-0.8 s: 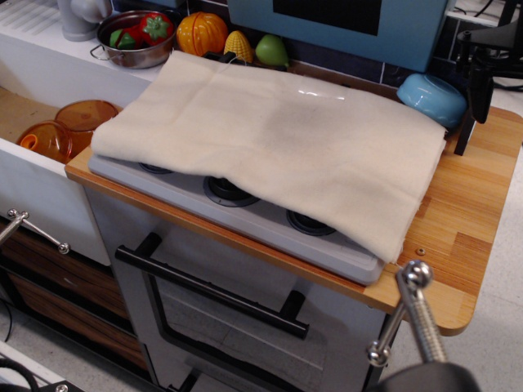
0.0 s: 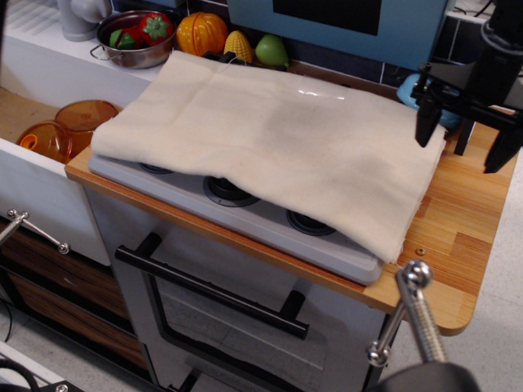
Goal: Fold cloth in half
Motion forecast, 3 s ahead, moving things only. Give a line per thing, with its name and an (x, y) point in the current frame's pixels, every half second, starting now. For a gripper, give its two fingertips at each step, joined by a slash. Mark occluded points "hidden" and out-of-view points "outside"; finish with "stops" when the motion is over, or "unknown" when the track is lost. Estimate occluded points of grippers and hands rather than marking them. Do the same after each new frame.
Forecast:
cream cloth: (279, 140) (279, 140) (279, 140) (263, 133) (247, 125) (228, 114) (198, 105)
black robot gripper: (422, 146)/(489, 171) (408, 163)/(462, 189) (395, 180)/(435, 206) (370, 140)/(397, 157) (345, 100)/(360, 108) (279, 67)/(288, 71) (185, 54)/(192, 56)

